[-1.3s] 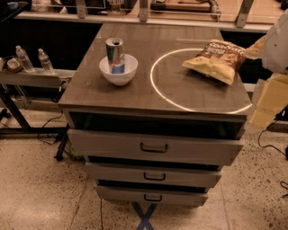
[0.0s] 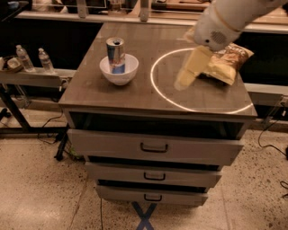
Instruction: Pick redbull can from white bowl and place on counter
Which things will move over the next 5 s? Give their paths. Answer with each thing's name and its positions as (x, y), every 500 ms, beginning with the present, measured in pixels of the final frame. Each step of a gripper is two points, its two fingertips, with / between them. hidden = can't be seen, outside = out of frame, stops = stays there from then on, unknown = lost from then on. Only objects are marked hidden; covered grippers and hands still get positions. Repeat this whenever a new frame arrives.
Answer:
Red Bull can: (116, 57) (116, 57) (116, 57) (116, 57) (116, 57) (116, 57) (116, 57) (117, 54) (117, 45) (116, 37) (111, 23)
robot gripper with yellow fingers: (179, 87)/(184, 37) (159, 80)/(165, 33) (145, 77)/(156, 35) (135, 77)/(151, 40) (118, 70)/(141, 41) (107, 66)/(129, 41) (103, 60)/(119, 43) (104, 51)/(115, 40) (104, 42)/(116, 31) (103, 34)/(115, 23) (99, 21)/(111, 14)

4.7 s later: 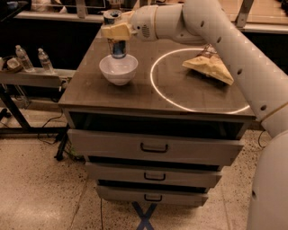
Red Bull can: (116, 34) (109, 18) (103, 1) (121, 3) (132, 11) (136, 17) (140, 22) (139, 31) (139, 36) stops
robot gripper with yellow fingers: (102, 31)/(114, 21) (98, 16)/(110, 10) (94, 0)/(105, 0) (109, 1)/(121, 0) (118, 5)/(130, 0) (123, 12)/(135, 6) (128, 18)/(139, 12) (128, 26)/(140, 19) (127, 32)/(141, 25) (123, 33)/(151, 18) (132, 22)/(158, 8)

